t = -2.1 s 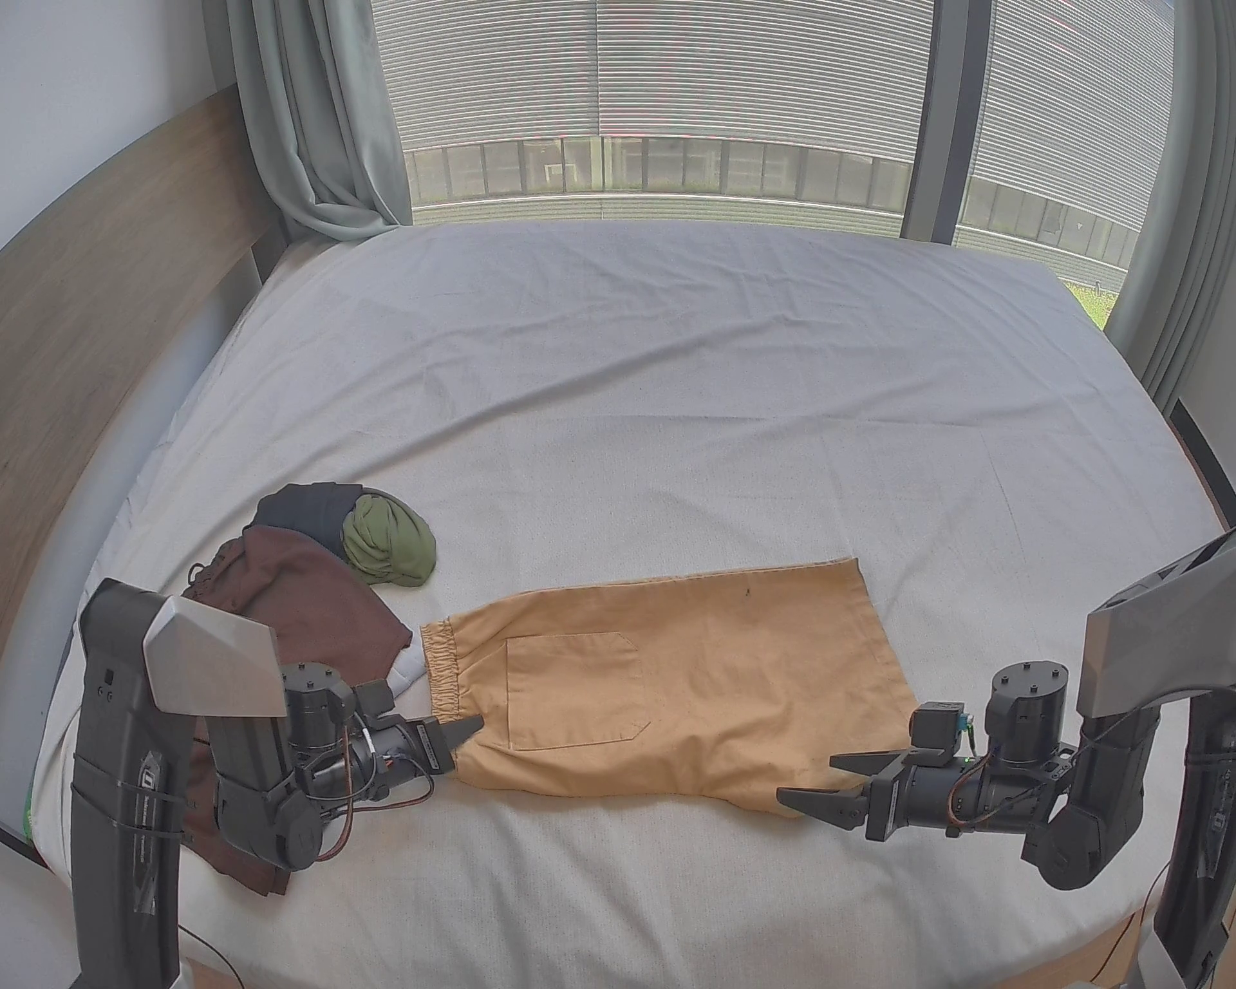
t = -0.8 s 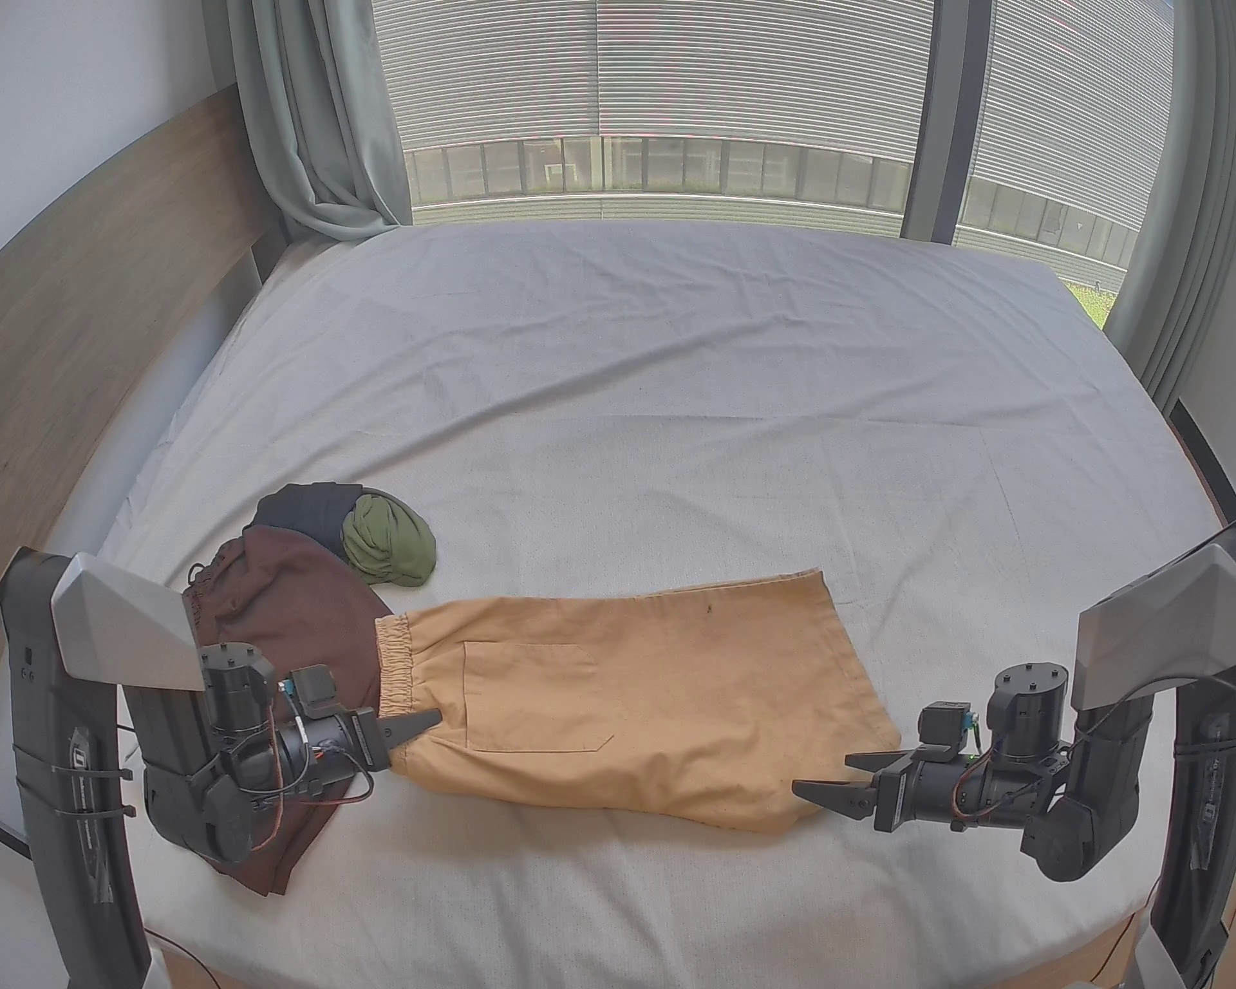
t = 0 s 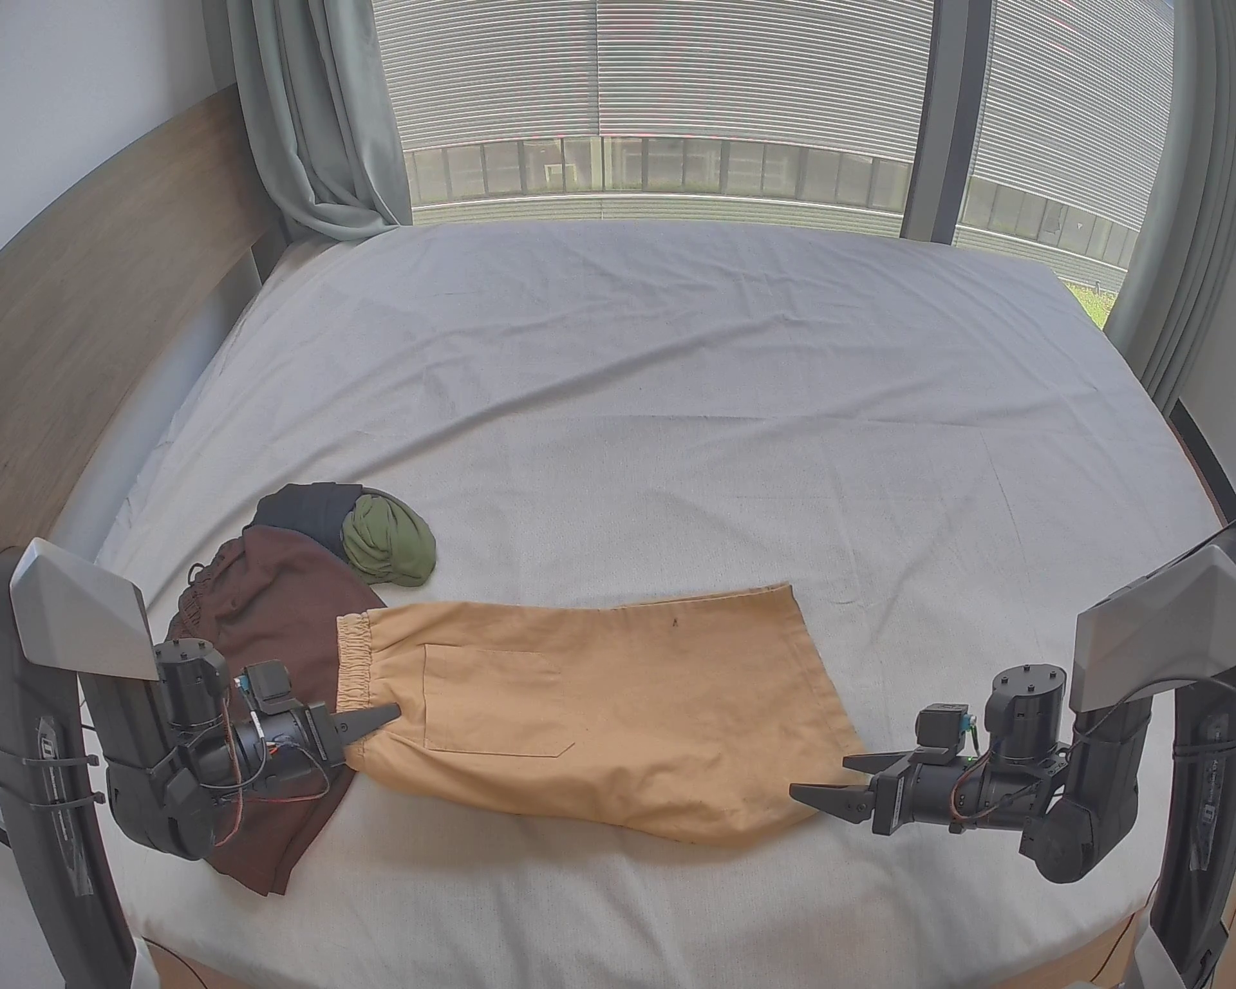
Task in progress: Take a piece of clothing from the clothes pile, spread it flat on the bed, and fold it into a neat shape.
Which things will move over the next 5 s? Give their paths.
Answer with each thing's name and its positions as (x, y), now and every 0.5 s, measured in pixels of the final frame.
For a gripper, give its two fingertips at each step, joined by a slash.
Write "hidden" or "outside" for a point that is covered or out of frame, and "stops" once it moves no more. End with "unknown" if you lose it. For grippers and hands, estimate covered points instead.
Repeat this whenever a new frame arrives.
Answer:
tan shorts: (610, 713) (620, 717) (633, 717) (655, 714) (673, 713) (686, 714) (698, 714) (709, 716) (713, 720) stops
robot's left gripper: (387, 708)/(393, 707) (424, 695)/(429, 695) (487, 685)/(493, 686) (537, 688)/(544, 689) (573, 689)/(580, 690) (634, 669)/(640, 669) (689, 664)/(696, 664) (701, 698)/(709, 698) (683, 683)/(734, 681) (650, 667)/(708, 670) (512, 634)/(555, 644)
robot's right gripper: (794, 783)/(847, 756) (794, 783)/(847, 756) (796, 781)/(849, 754) (797, 779)/(850, 752) (800, 775)/(853, 749) (808, 764)/(861, 741) (833, 734)/(884, 717) (840, 720)/(891, 706) stops

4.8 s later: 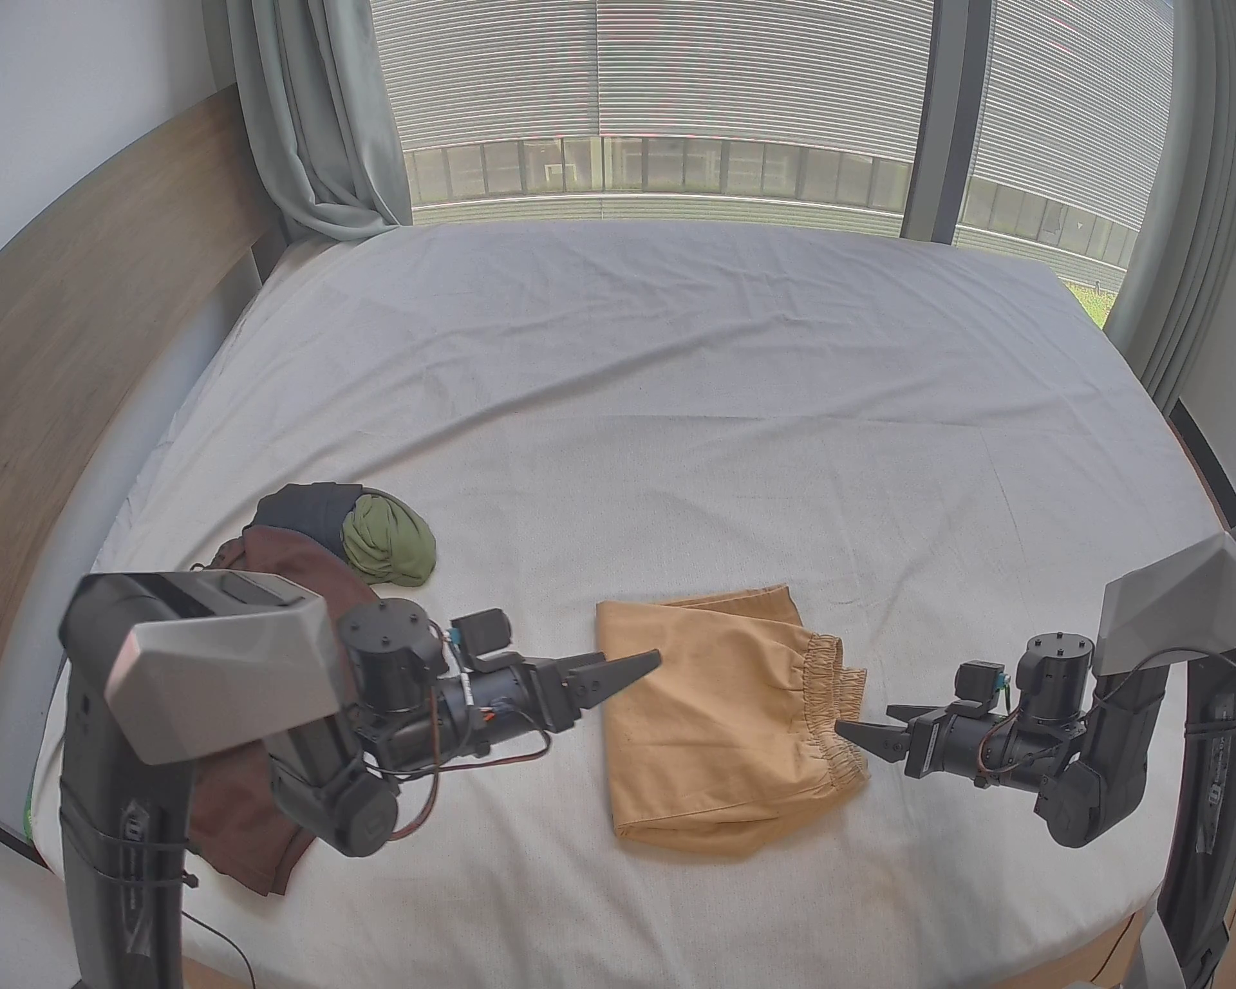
tan shorts: (720, 720) (720, 720) (720, 720) (720, 720) (720, 720) (720, 720) (720, 719) (720, 717) (720, 710) (716, 687) (715, 653)
robot's left gripper: (588, 651)/(640, 654) (410, 626)/(444, 654) (374, 635)/(414, 703) (373, 633)/(413, 708) (372, 635)/(413, 710) (375, 637)/(415, 714) (371, 637)/(412, 713) (373, 639)/(413, 715) (379, 648)/(417, 725) (383, 657)/(421, 734) (386, 661)/(424, 739)
robot's right gripper: (839, 721)/(890, 706) (837, 723)/(888, 708) (836, 729)/(889, 715) (826, 743)/(880, 729) (798, 770)/(853, 754) (772, 778)/(827, 760) (772, 779)/(827, 761) (798, 768)/(809, 764) (795, 729)/(807, 726) (784, 670)/(795, 667) (765, 620)/(776, 617)

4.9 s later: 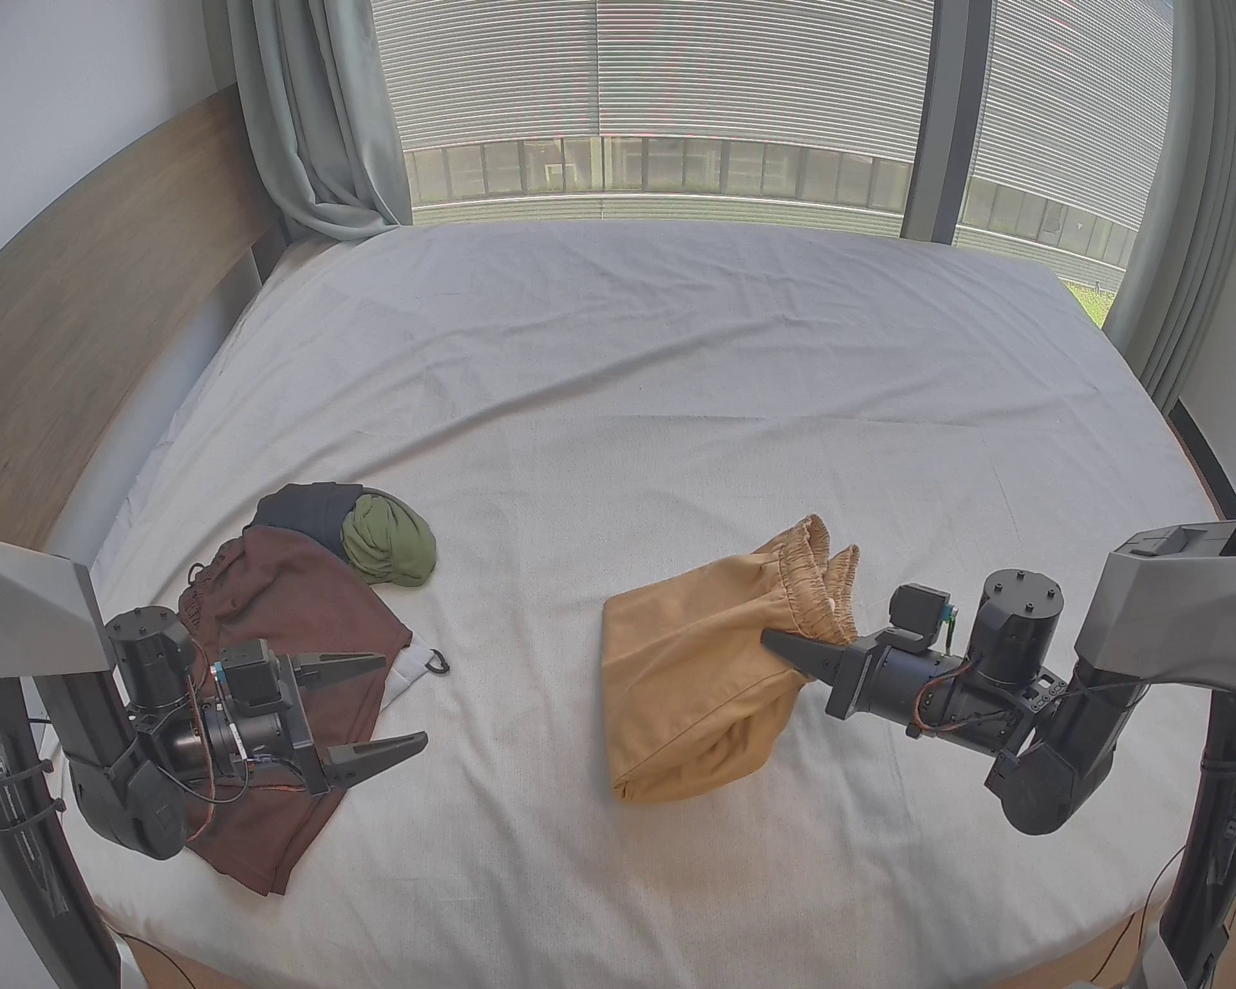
tan shorts: (715, 661) (715, 622) (705, 585) (695, 547) (686, 510) (676, 494) (689, 585) (702, 599) stops
robot's left gripper: (384, 659)/(422, 736) (388, 661)/(425, 739) (388, 662)/(425, 740) (389, 666)/(427, 744) (389, 667)/(426, 745) (391, 675)/(428, 752) stops
robot's right gripper: (767, 627)/(779, 625) (760, 575)/(770, 573) (742, 523)/(754, 524) (728, 448)/(740, 452) (724, 444)/(735, 448) (710, 444)/(721, 448) (744, 583)/(756, 585) (746, 624)/(787, 627) (729, 719)/(795, 708) (668, 641)/(731, 642) (728, 586)/(782, 600)

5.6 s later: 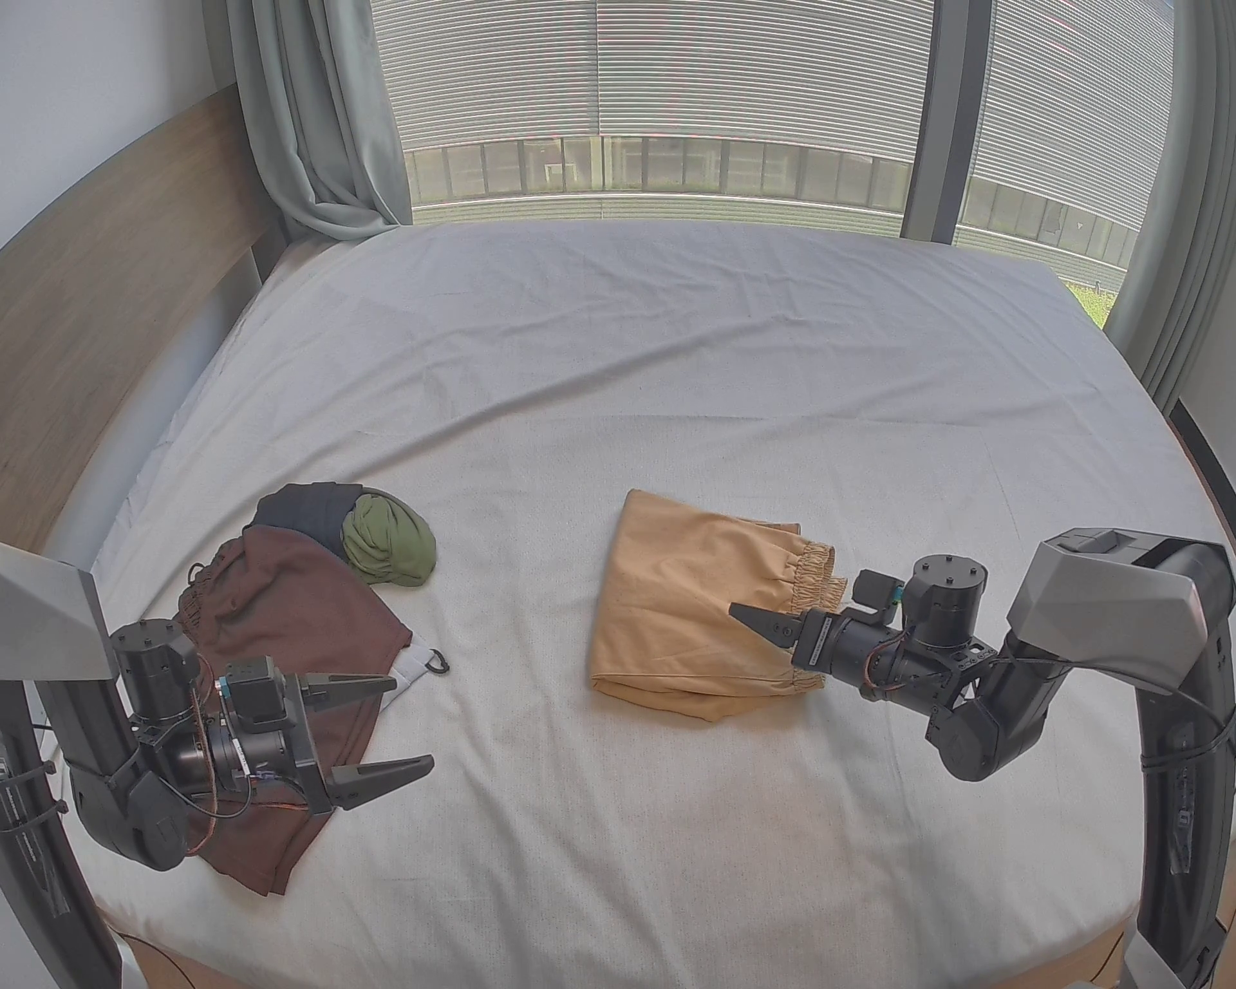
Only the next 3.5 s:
robot's left gripper: (393, 680)/(427, 759) (418, 693)/(432, 810) (454, 750)/(461, 907) (362, 750)/(379, 952) (247, 819)/outside (121, 841)/(219, 977) (49, 816)/(136, 873) (48, 821)/(135, 872)
robot's right gripper: (737, 600)/(790, 610) (838, 553)/(901, 543) (1011, 514)/(1072, 503) (1160, 542)/(1208, 518) (1189, 752)/(1234, 679) (1182, 799)/outside (1172, 818)/outside (1172, 818)/(1235, 778)

